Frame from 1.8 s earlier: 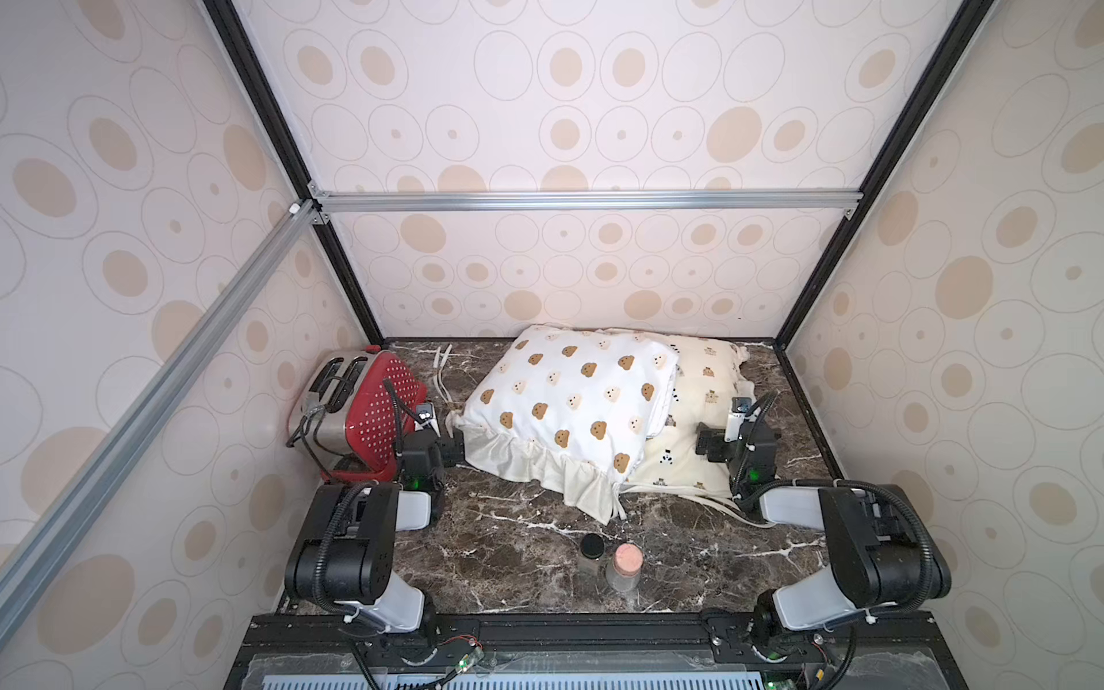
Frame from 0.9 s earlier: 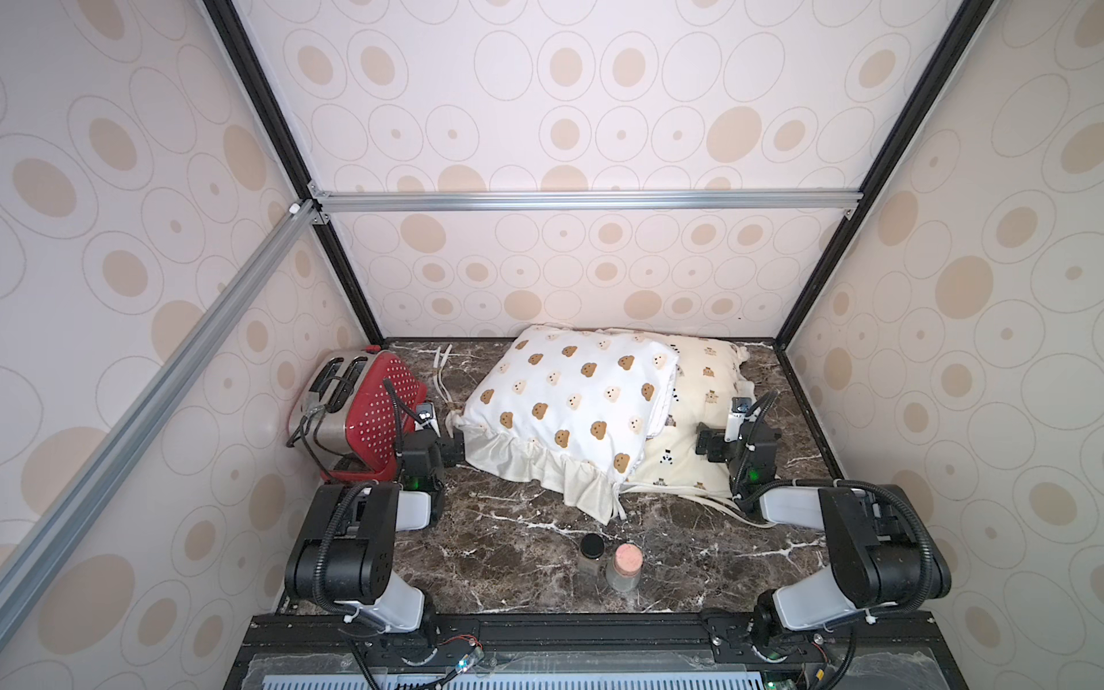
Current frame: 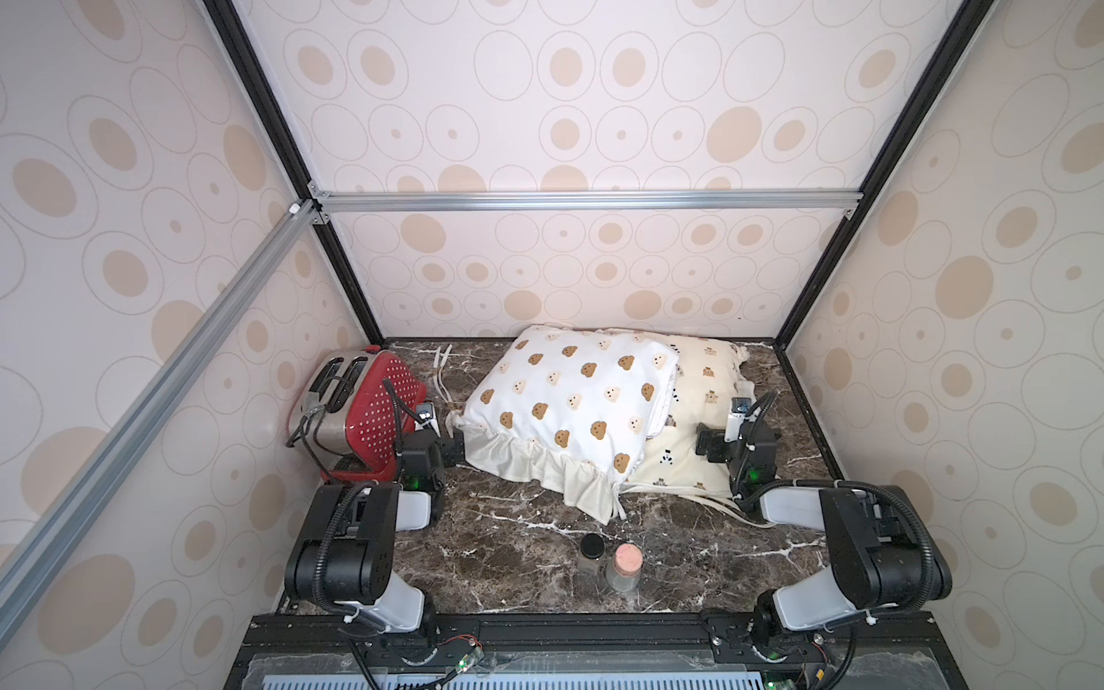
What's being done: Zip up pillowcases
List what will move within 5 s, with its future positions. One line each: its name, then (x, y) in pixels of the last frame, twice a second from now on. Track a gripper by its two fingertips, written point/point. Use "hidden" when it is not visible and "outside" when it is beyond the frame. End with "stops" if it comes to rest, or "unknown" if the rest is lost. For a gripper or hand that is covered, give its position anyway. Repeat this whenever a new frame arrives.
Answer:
left gripper: (462, 433)/(462, 457) (452, 419)/(455, 443) (437, 416)/(450, 439) (446, 420)/(462, 443) (496, 438)/(510, 461) (557, 455)/(568, 480) (594, 469)/(598, 492) (616, 479)/(615, 502) (620, 483)/(617, 502) (614, 488)/(611, 497) (593, 488)/(591, 495)
right gripper: (699, 426)/(697, 450) (707, 423)/(702, 448) (707, 424)/(702, 451) (694, 436)/(695, 462) (664, 460)/(674, 484) (637, 476)/(652, 499) (637, 470)/(651, 491) (637, 466)/(650, 487) (636, 465)/(649, 485) (629, 467)/(642, 487) (613, 476)/(624, 497)

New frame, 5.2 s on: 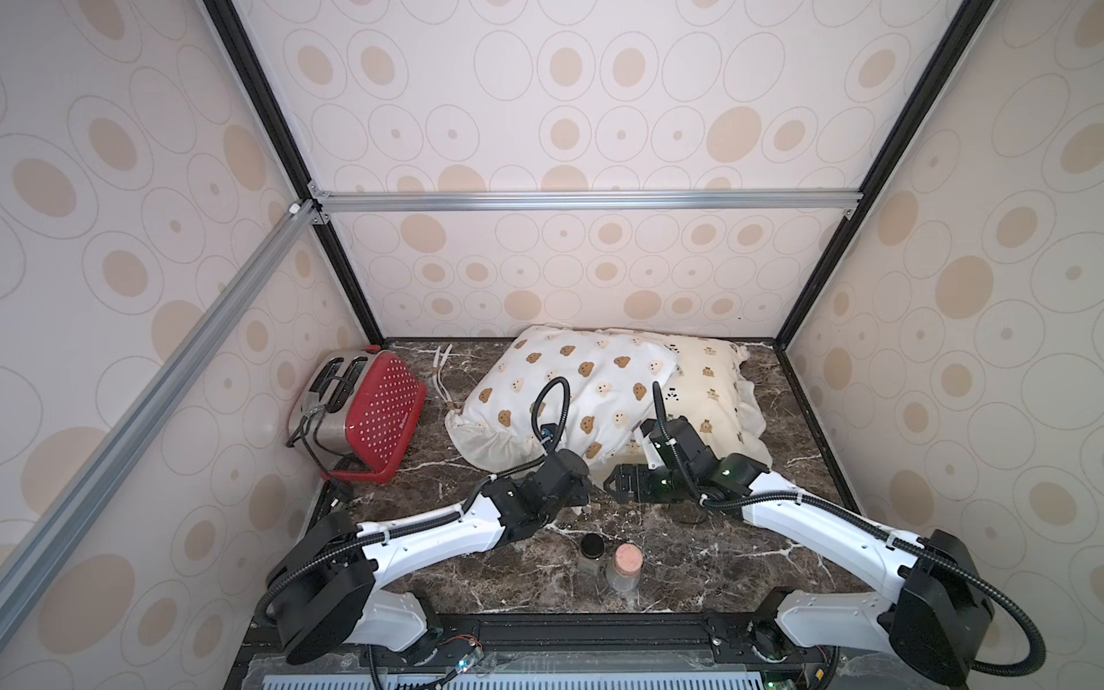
white bear-print pillow: (562, 405) (553, 401) (552, 400) (549, 399) stops
left gripper: (586, 488)/(585, 495) (570, 490)/(569, 497) (569, 490)/(568, 497) (567, 490)/(565, 497) (562, 488)/(561, 495) stops
right gripper: (607, 480)/(618, 500) (591, 484)/(600, 510) (586, 461)/(592, 488) (597, 458)/(607, 484) (586, 471)/(598, 498) (569, 470)/(581, 498) (559, 466)/(569, 491) (557, 464)/(567, 487) (556, 464)/(565, 481) (556, 464)/(563, 476) (556, 464)/(561, 471)

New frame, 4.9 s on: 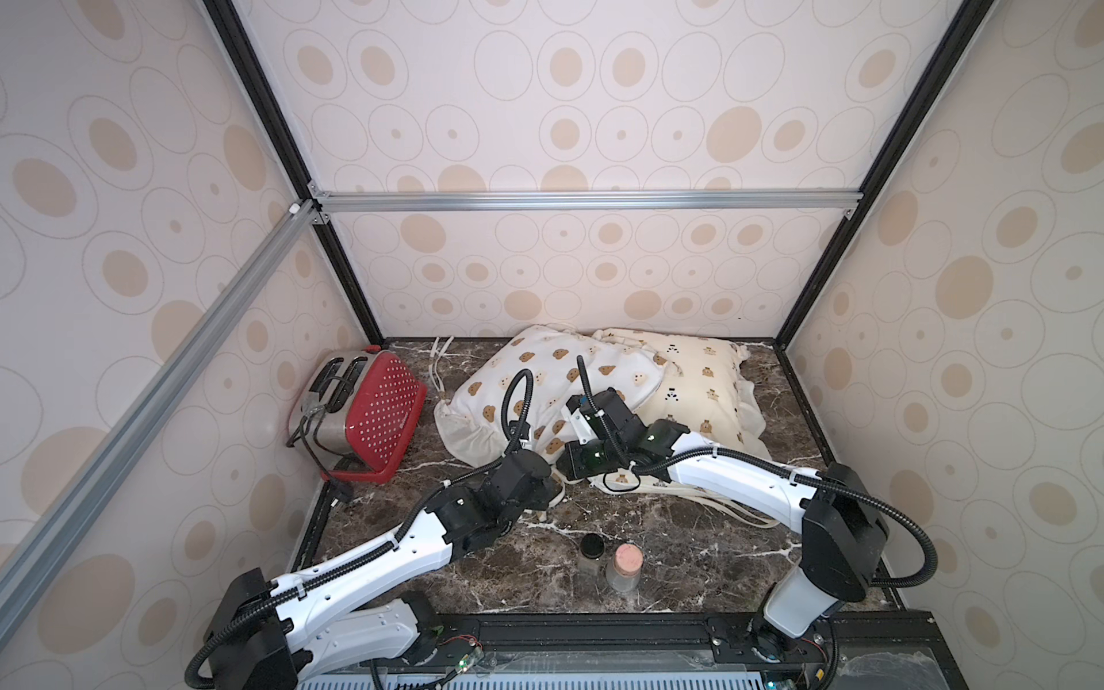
white bear-print pillow: (542, 397) (540, 397) (536, 397) (529, 395) (523, 395) (521, 395) (521, 395) (518, 391) (508, 394) (498, 401) (492, 409)
left gripper: (557, 483)/(555, 490) (554, 483)/(552, 490) (545, 481)/(543, 488) (524, 473)/(523, 480) (499, 465)/(497, 472) (480, 458)/(478, 465) (476, 456)/(475, 463) (478, 411)/(476, 417) (460, 391)/(460, 399) (448, 388)/(450, 398) (440, 392)/(447, 411)
right gripper: (555, 464)/(561, 471) (562, 464)/(566, 471) (573, 457)/(576, 464) (590, 442)/(593, 449) (605, 431)/(607, 438) (619, 421)/(621, 427) (627, 416)/(629, 423) (619, 425)/(621, 432) (576, 451)/(578, 457) (534, 478)/(539, 486) (532, 472)/(542, 489)

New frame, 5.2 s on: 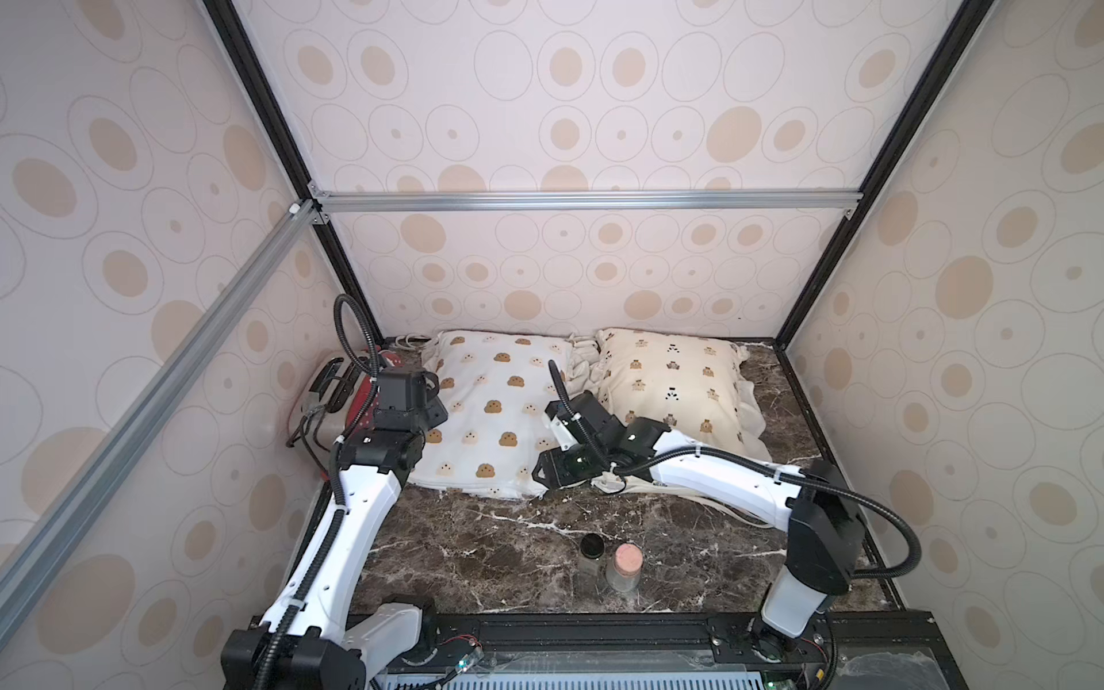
left gripper: (436, 393)/(445, 416) (500, 419)/(507, 445) (577, 444)/(578, 468) (609, 454)/(608, 475) (614, 458)/(612, 471) (597, 458)/(595, 465) (578, 454)/(576, 461) (591, 455)/(589, 464) (610, 459)/(605, 471) stops
right gripper: (533, 467)/(545, 488) (605, 459)/(616, 481) (616, 467)/(629, 488) (619, 463)/(629, 484) (618, 459)/(624, 477) (623, 461)/(630, 475) (632, 461)/(640, 473) (635, 463)/(647, 479) (634, 472)/(651, 488) stops

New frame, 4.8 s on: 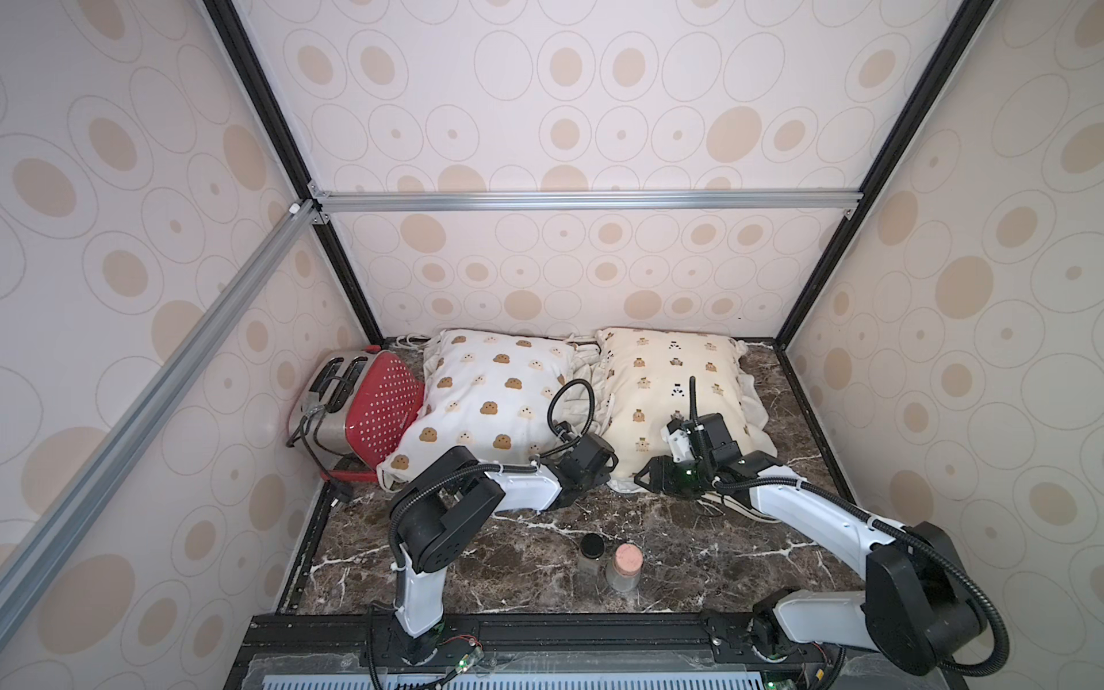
right gripper: (633, 476)/(649, 490) (633, 476)/(649, 490) (633, 472)/(650, 487) (628, 469)/(645, 485) (614, 471)/(628, 490) (616, 465)/(622, 482) (630, 471)/(634, 485) (640, 475)/(647, 491) (626, 471)/(634, 488) (635, 470)/(642, 486) (643, 469)/(649, 485)

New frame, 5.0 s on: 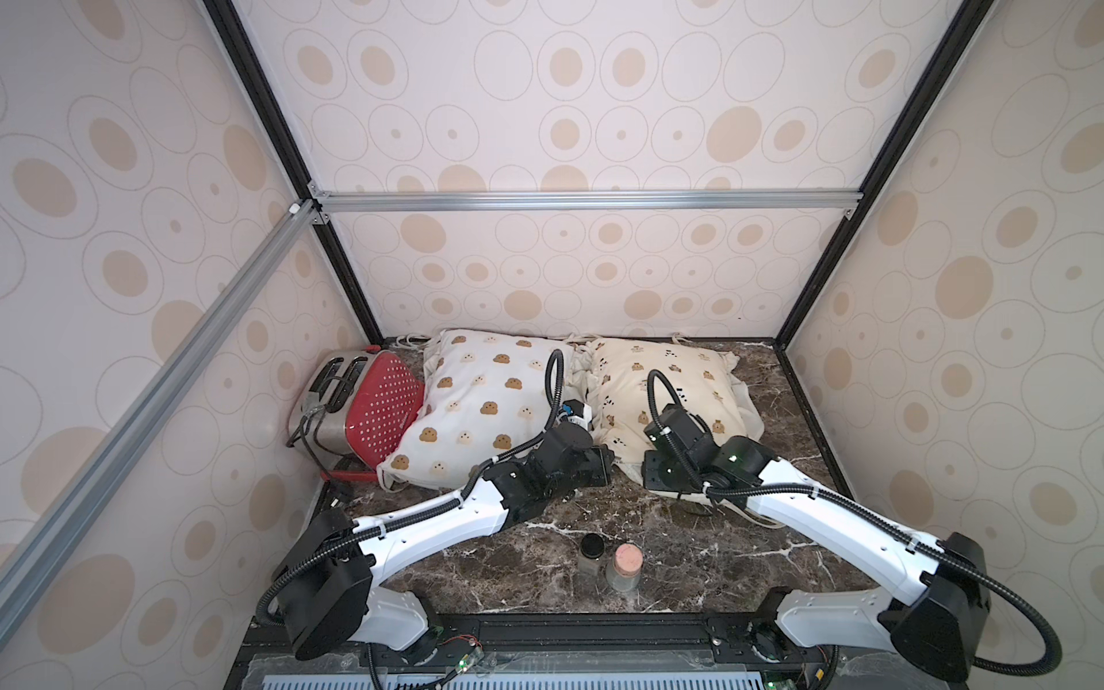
right gripper: (643, 469)/(649, 485) (637, 481)/(650, 499) (616, 480)/(632, 498) (615, 472)/(624, 486) (614, 467)/(620, 476) (617, 463)/(620, 470) (620, 459)/(622, 466) (621, 457)/(623, 463) (621, 456)/(623, 461) (621, 459)/(623, 464) (628, 467)/(630, 473)

